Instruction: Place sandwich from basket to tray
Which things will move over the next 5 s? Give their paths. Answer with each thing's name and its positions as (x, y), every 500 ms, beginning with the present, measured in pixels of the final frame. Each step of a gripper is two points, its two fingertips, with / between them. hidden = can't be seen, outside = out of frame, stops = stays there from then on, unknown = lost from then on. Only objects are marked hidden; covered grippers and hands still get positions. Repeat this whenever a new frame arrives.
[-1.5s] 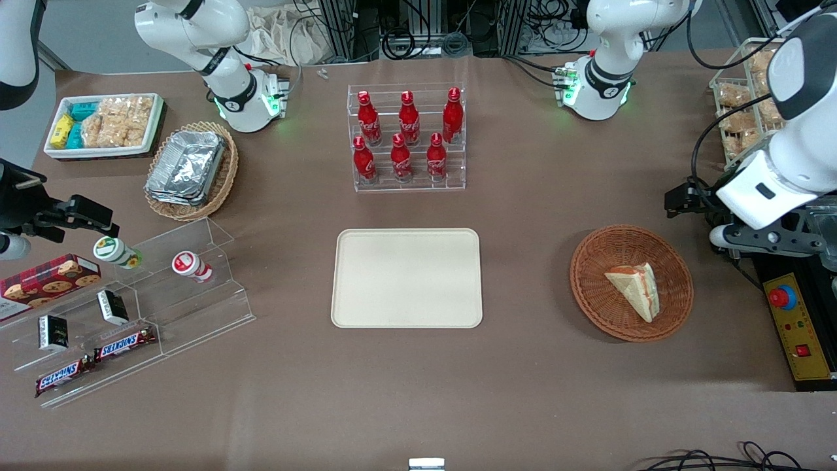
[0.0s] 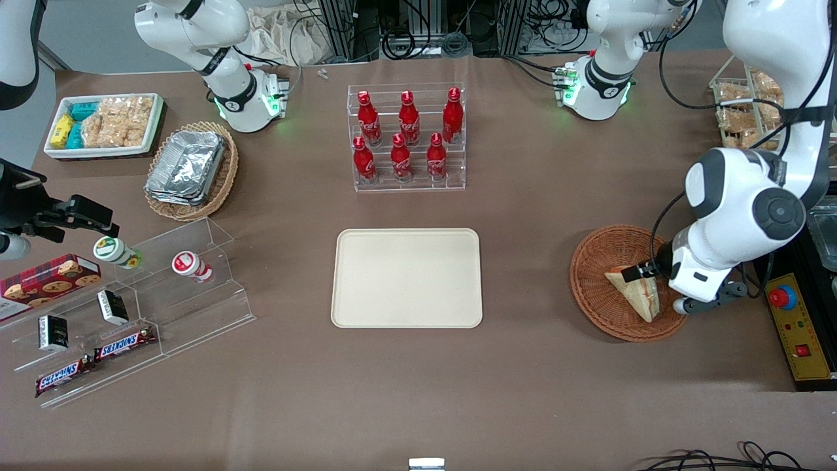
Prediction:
wrapped triangular sandwich: (636, 289) (636, 289) (636, 289) (638, 290) (642, 293) (670, 264) (604, 247) (552, 263) hidden hidden hidden
gripper: (629, 282)/(664, 270) (626, 292)/(658, 276) (623, 292)/(653, 274) (630, 290)/(643, 281) (643, 290)/(650, 286) (669, 260)/(677, 256) (600, 239)/(609, 237) (520, 253)/(528, 252) (469, 259)/(477, 259) (461, 258)/(468, 258) (456, 259)/(474, 259)

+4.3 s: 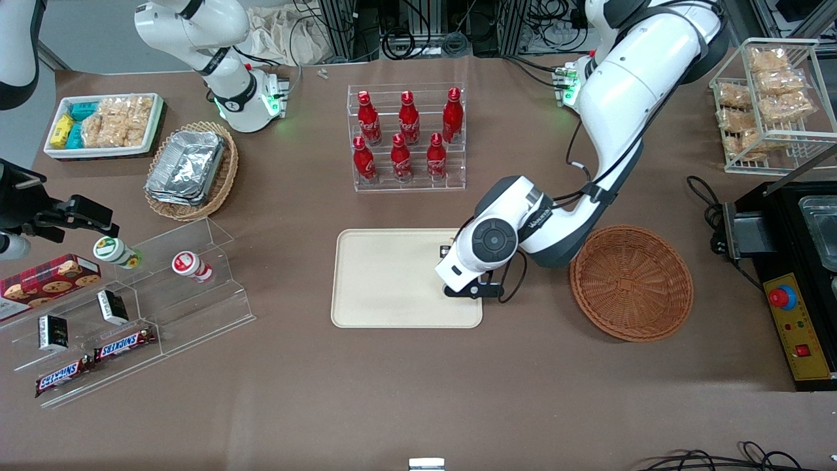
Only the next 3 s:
gripper: (461, 257)/(468, 257) (461, 259)/(468, 259) (451, 259)/(483, 260) (498, 258)/(539, 252) (567, 256)/(613, 250) (642, 220)/(692, 222) (674, 211)/(725, 217)

